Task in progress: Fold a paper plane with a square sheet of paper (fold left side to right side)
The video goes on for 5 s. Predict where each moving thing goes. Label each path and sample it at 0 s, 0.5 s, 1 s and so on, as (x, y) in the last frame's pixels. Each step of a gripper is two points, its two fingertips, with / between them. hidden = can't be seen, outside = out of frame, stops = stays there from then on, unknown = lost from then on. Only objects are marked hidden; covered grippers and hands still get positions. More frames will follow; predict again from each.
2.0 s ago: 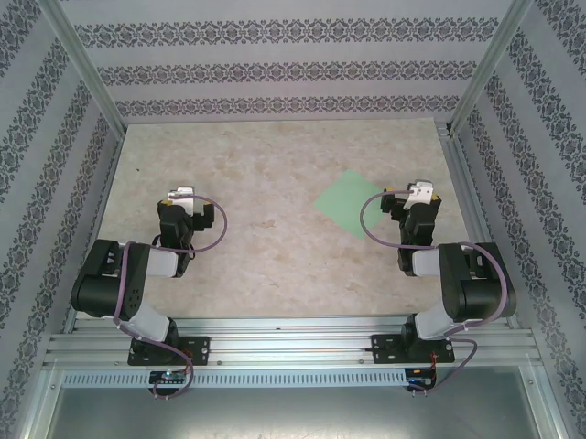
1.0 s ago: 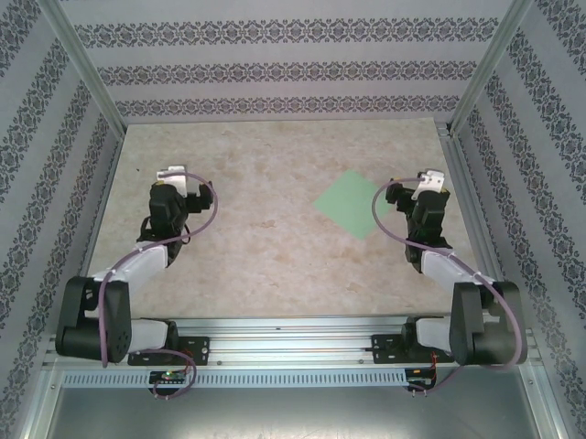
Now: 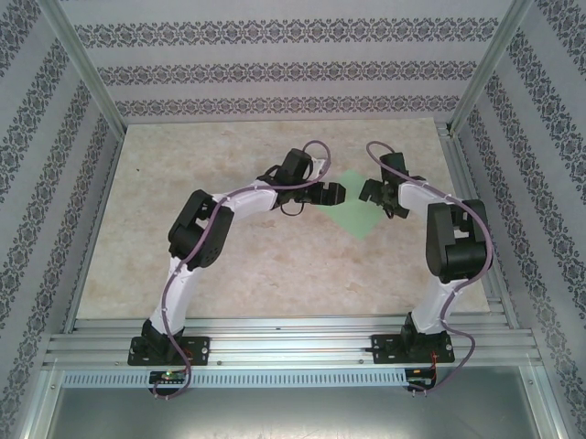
green square paper: (353, 203) (353, 204) (354, 204) (355, 205) (353, 206) (351, 207) (349, 208) (333, 191) (319, 186) (313, 208) (305, 225)
robot's left gripper: (325, 196)/(344, 197) (328, 204)/(348, 204) (329, 205)/(349, 206) (328, 210)/(347, 211) (324, 214)/(344, 216) (324, 214)/(344, 216) (311, 219)/(333, 220) (276, 190)/(293, 189) (285, 186)/(296, 186) (285, 203)/(285, 203) (265, 240)/(265, 240)
robot's right gripper: (368, 196)/(395, 208) (363, 195)/(389, 207) (351, 198)/(376, 209) (352, 199)/(375, 210) (359, 198)/(385, 210) (345, 203)/(369, 213) (349, 203)/(356, 206) (339, 187)/(344, 188) (328, 182)/(330, 183) (329, 189)/(341, 191) (312, 225)/(322, 228)

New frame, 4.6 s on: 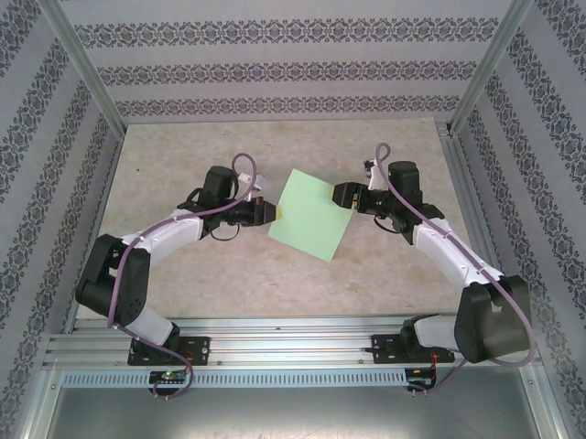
green square paper: (312, 214) (304, 228) (295, 241) (295, 239) (298, 239) (300, 238) stops
robot's left gripper: (281, 215)/(281, 215) (264, 239)/(265, 239) (271, 239)/(279, 237) (285, 239)/(294, 238) (290, 243)/(299, 243) (288, 239)/(299, 239) (273, 240)/(290, 240) (281, 243)/(296, 244) stops
robot's right gripper: (331, 193)/(345, 196) (309, 232)/(317, 234) (307, 238)/(315, 241) (303, 216)/(313, 224) (285, 213)/(294, 221) (296, 223)/(296, 223) (308, 225)/(308, 225) (309, 226)/(314, 229) (330, 225)/(337, 229) stops

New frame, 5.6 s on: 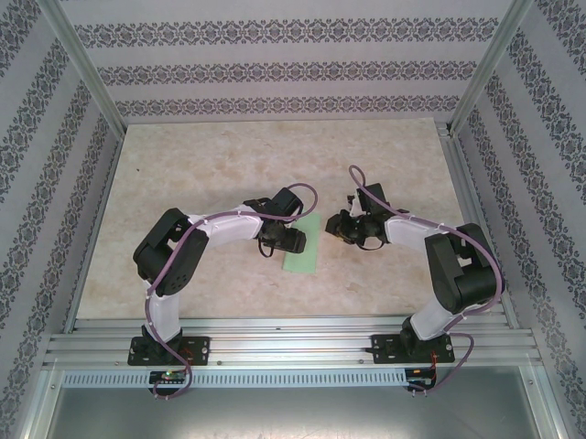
robot's left gripper: (282, 245)/(299, 248) (282, 245)/(299, 248) (282, 245)/(299, 248) (278, 244)/(296, 247) (298, 234)/(308, 234) (294, 244)/(302, 244) (287, 249)/(294, 249) (287, 249)/(293, 249) (287, 249)/(293, 249) (287, 249)/(293, 250) (285, 253)/(292, 256)
robot's right gripper: (325, 230)/(331, 234) (312, 237)/(315, 239) (312, 240)/(314, 241) (312, 240)/(315, 241) (313, 240)/(315, 241) (313, 240)/(315, 241) (312, 240)/(315, 241) (311, 233)/(314, 234) (296, 222)/(298, 223) stops

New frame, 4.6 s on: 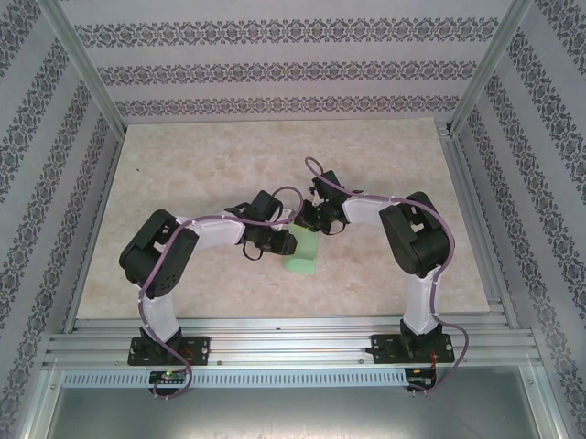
robot's left gripper: (286, 249)/(293, 250) (285, 255)/(293, 258) (286, 263)/(293, 266) (291, 273)/(297, 277) (292, 285)/(299, 289) (291, 255)/(297, 257) (298, 261)/(304, 262) stops
robot's right gripper: (296, 224)/(299, 225) (296, 225)/(299, 226) (296, 226)/(298, 227) (295, 227)/(298, 228) (295, 227)/(298, 228) (295, 227)/(297, 228) (295, 226)/(298, 228) (305, 219)/(309, 220) (320, 247)/(327, 250) (318, 236)/(325, 240) (319, 239)/(319, 239)

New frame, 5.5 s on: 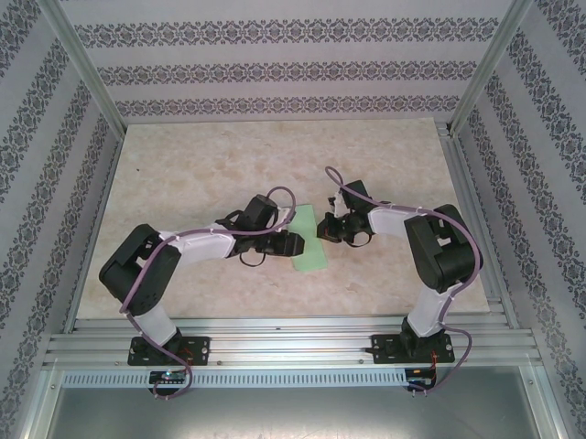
robot's right gripper: (316, 236)/(316, 236) (315, 241)/(315, 241) (316, 239)/(316, 239) (316, 242)/(316, 242) (316, 243)/(316, 243) (316, 242)/(316, 242) (316, 242)/(316, 242) (316, 242)/(316, 242) (315, 241)/(317, 242) (317, 247)/(319, 247) (314, 260)/(316, 261)

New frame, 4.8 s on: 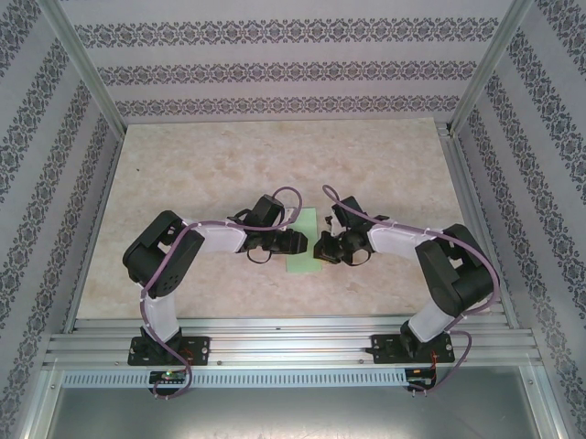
robot's left gripper: (298, 249)/(307, 249) (297, 249)/(306, 248) (297, 248)/(306, 247) (296, 241)/(306, 239) (285, 220)/(295, 217) (295, 229)/(300, 229) (298, 229)/(303, 229) (295, 223)/(300, 223) (298, 215)/(306, 216) (299, 206)/(307, 207) (301, 196)/(309, 196)

